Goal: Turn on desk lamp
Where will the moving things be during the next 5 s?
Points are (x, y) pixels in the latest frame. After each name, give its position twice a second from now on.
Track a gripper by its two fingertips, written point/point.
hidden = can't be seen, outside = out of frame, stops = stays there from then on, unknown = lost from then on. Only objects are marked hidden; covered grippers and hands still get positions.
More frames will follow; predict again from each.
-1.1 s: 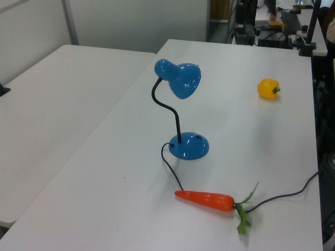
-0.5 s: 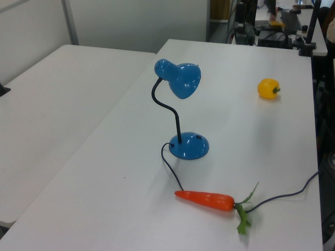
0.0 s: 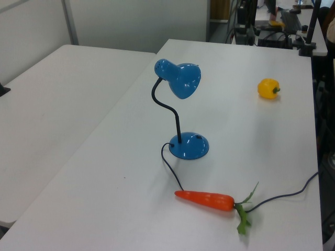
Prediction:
gripper: (247, 27)/(243, 34) (245, 32)/(245, 32) (236, 38)/(236, 38) (223, 78)/(223, 78) (218, 104)/(218, 104) (211, 121)/(211, 121) (203, 132)/(203, 132) (200, 134)/(200, 134) (197, 136)/(197, 136) stops

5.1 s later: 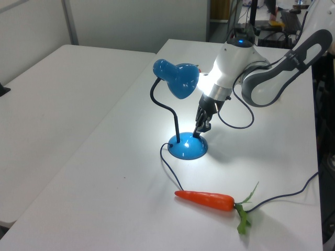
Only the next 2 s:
gripper: (195, 136)/(195, 136) (207, 129)/(207, 129) (228, 99)/(228, 99) (236, 56)/(235, 56) (243, 38)/(237, 47)

